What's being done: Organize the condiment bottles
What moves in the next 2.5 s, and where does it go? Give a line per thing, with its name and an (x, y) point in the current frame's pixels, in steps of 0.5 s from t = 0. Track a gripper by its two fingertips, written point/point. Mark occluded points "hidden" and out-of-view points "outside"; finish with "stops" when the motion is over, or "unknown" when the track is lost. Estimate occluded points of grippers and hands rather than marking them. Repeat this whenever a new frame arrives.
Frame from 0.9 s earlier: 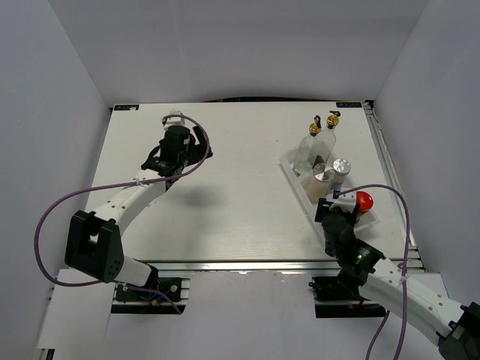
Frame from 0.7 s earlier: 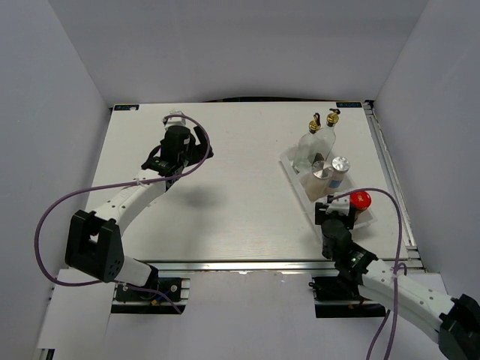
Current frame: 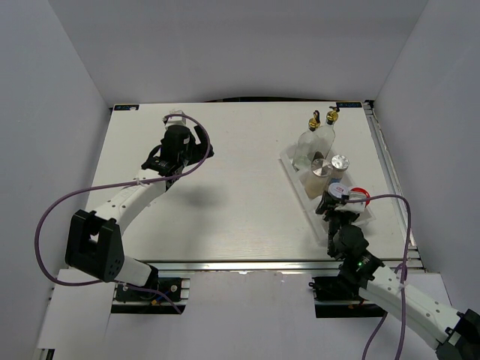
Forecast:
white-lidded spice jar: (334, 198) (330, 202) (331, 205) hidden (335, 218) (335, 218)
robot's left gripper: (189, 154)/(211, 147) (189, 154)/(211, 146) (189, 154)/(211, 146) (186, 153)/(209, 146) (174, 153)/(197, 145) (163, 154)/(187, 144)
robot's right gripper: (326, 191)/(346, 194) (321, 196)/(342, 197) (321, 190)/(342, 193) (317, 190)/(342, 194) (345, 168)/(371, 182) (367, 163)/(389, 177)

